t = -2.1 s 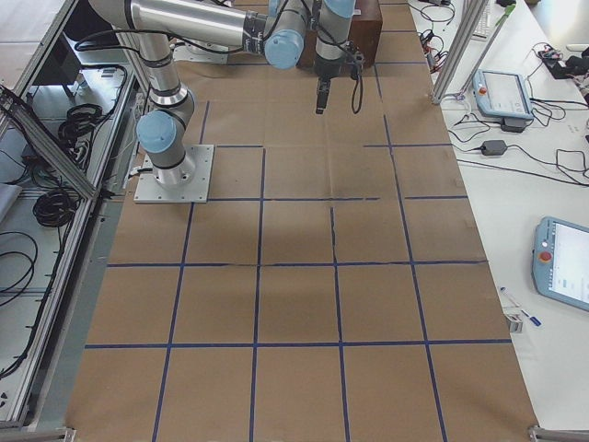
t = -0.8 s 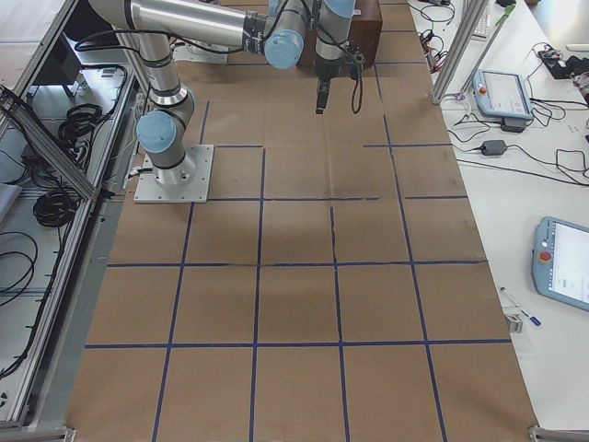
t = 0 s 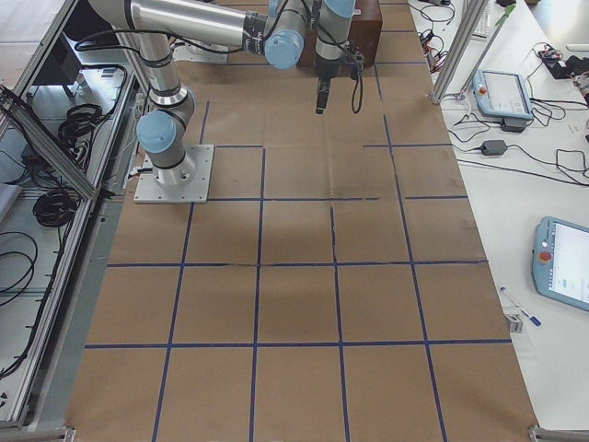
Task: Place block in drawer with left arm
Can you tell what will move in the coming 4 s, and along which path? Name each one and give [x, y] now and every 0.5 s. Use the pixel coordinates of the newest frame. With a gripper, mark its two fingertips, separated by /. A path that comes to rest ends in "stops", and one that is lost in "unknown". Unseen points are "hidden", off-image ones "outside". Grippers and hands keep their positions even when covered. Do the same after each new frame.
robot's left gripper: outside outside outside outside outside outside outside outside outside/[315, 0]

